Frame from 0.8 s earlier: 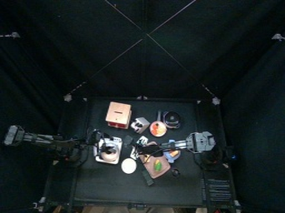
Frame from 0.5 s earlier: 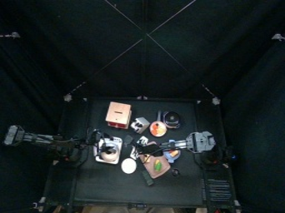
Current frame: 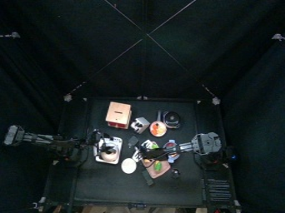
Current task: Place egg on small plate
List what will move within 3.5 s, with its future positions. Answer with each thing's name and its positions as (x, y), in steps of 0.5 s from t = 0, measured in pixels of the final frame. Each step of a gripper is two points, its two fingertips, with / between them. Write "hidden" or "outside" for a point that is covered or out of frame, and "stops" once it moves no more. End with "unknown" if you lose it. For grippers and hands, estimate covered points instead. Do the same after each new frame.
robot's right gripper: (134, 152)/(140, 146) (129, 160)/(135, 155) (128, 164)/(135, 163) (126, 166)/(133, 165) (125, 167)/(133, 165) (125, 168)/(133, 166) (123, 171)/(132, 169) (124, 172)/(132, 169)

